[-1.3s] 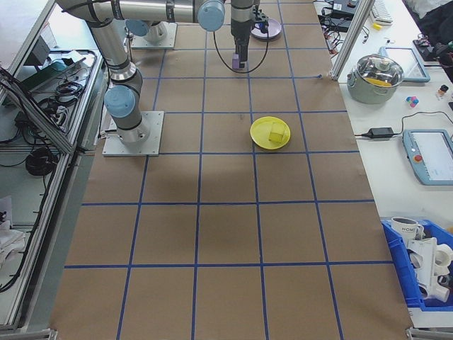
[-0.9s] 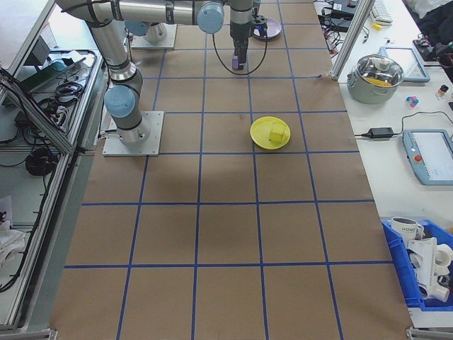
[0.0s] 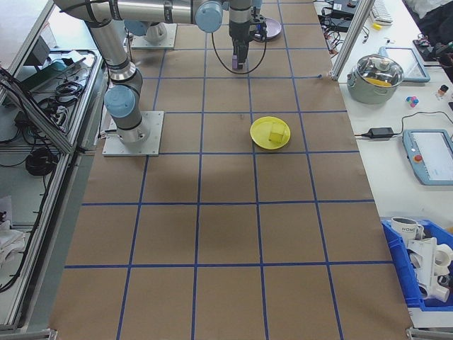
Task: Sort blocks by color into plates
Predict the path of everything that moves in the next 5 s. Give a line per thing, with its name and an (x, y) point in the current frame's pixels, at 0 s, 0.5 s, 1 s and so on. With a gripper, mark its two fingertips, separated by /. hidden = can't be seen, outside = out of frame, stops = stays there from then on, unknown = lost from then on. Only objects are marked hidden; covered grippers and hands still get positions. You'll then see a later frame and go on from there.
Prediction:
purple block: (238, 62) (238, 62) hidden hidden hidden hidden (266, 22) (267, 25) (267, 27) stops
robot's left gripper: (245, 53)/(244, 63) (239, 59)/(238, 64) (240, 62)/(240, 63) (247, 43)/(247, 44) (256, 15)/(256, 15) (264, 11)/(264, 12) (267, 19)/(267, 20) (268, 19)/(268, 26) (269, 18)/(269, 27) (267, 9)/(267, 17) outside/(265, 3)

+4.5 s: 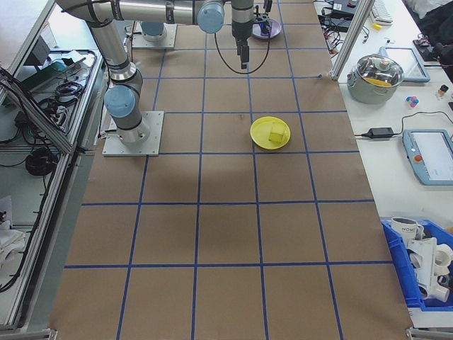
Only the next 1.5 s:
robot's left gripper: (266, 8)/(267, 16) outside/(265, 2) outside outside

